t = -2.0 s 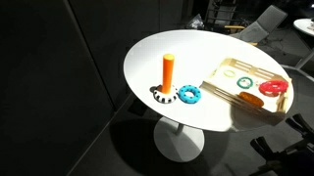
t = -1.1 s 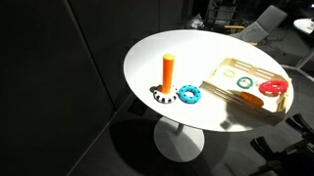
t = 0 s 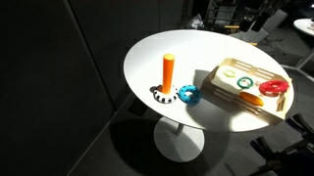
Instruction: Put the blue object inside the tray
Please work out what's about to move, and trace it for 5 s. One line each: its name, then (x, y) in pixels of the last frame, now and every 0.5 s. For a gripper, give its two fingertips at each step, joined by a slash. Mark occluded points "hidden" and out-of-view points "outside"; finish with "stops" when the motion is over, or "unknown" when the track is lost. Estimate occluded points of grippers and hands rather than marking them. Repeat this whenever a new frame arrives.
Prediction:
gripper: (255, 32)/(243, 32) (248, 33)/(236, 33) (239, 37)/(228, 39) (223, 56)/(215, 61) (220, 67)/(213, 77) (219, 69)/(213, 79) (218, 71)/(213, 81) (212, 73)/(207, 85) (199, 79)/(195, 92) (191, 85)/(186, 98) (188, 89)/(182, 103)

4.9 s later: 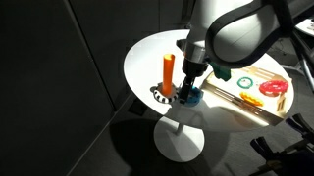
blue ring: (189, 94) (189, 94) (189, 94) (189, 95) (189, 95) (195, 83) (210, 78) (236, 85) (241, 94) (241, 103) (241, 109)
gripper: (188, 88)/(183, 102) (189, 91)/(184, 105) (191, 93)/(186, 107) (191, 96)/(186, 110) (188, 97)/(186, 102) (188, 83)/(186, 88) (209, 78)/(207, 83) (234, 85)/(231, 90) (251, 93)/(243, 101) (256, 90)/(245, 101) (262, 90)/(252, 101)

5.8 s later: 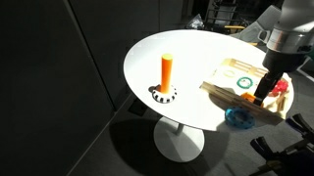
blue ring: (239, 118) (239, 118) (239, 118) (239, 118) (239, 118) (239, 118) (239, 113) (238, 100) (236, 88) (241, 87) (245, 86)
gripper: (268, 92)/(258, 104) (254, 96)/(245, 110) (242, 105)/(234, 120) (240, 110)/(233, 126) (241, 114)/(234, 130) (240, 117)/(233, 131) (237, 122)/(234, 127) (233, 108)/(230, 113) (233, 92)/(229, 96) (245, 83)/(241, 87) (255, 79)/(250, 83)

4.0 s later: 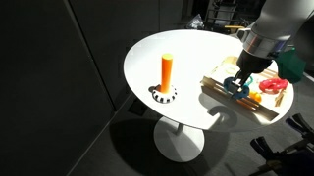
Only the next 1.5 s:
blue ring: (236, 88) (241, 87) (245, 86) (249, 86)
gripper: (233, 92)/(229, 96) (245, 83)/(241, 87) (255, 79)/(250, 83) (257, 78)/(245, 87)

